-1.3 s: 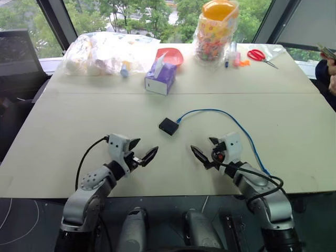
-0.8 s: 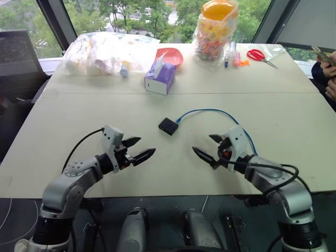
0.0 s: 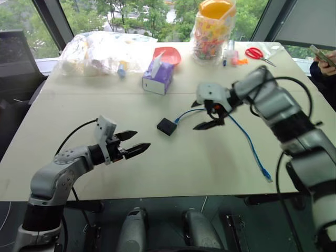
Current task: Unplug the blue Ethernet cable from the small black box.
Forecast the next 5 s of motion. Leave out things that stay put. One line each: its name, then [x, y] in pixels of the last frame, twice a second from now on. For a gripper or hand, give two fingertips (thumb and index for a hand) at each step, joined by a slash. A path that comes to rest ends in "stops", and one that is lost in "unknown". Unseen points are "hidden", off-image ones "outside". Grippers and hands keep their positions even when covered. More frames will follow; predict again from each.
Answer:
small black box: [166, 127] [166, 126] [162, 126] [154, 111] [156, 104] [155, 106] [153, 111] [150, 116] [146, 121] stops
blue Ethernet cable: [237, 124] [237, 124] [231, 123] [227, 123] [230, 127] [230, 128] [229, 130] [227, 132] [226, 134] [226, 135] [225, 137]
smartphone: [323, 56] [323, 58] [316, 59] [318, 63] [321, 67] [321, 66] [320, 64] stops
left gripper: [138, 132]/[151, 144] [130, 134]/[145, 146] [121, 134]/[137, 146] [130, 120]/[144, 131] [146, 109]/[157, 118] [153, 108]/[162, 116] [156, 110]/[163, 118] [152, 115]/[158, 124] [148, 120]/[154, 129] stops
right gripper: [191, 107]/[193, 129] [173, 113]/[180, 132] [168, 122]/[171, 130] [162, 113]/[162, 117] [165, 105]/[165, 110] [166, 107]/[166, 112] [166, 110]/[165, 120] [167, 113]/[164, 132] [164, 117]/[162, 133] [161, 121]/[159, 132] [160, 125]/[159, 132]
human hand: [326, 55]/[316, 58] [324, 56]/[314, 59] [312, 55]/[304, 58] [315, 57]/[306, 62] [319, 61]/[310, 66] [319, 60]/[309, 65] [318, 58]/[308, 64] [317, 58]/[308, 63] [318, 58]/[308, 63] stops

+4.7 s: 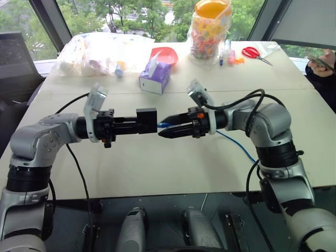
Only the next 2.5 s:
small black box: [146, 121] [146, 123] [151, 122] [156, 119] [162, 119] [160, 128]
blue Ethernet cable: [226, 135] [225, 139] [231, 135] [239, 131] stops
left gripper: [149, 120]/[154, 129] [149, 122]/[154, 131] [153, 121]/[159, 129] [159, 118]/[164, 125] [160, 119]/[167, 123] [149, 121]/[162, 137]
right gripper: [160, 122]/[158, 134] [161, 126]/[159, 131] [167, 119]/[167, 123] [175, 109]/[177, 112] [201, 103]/[186, 115] [199, 115]/[186, 130]

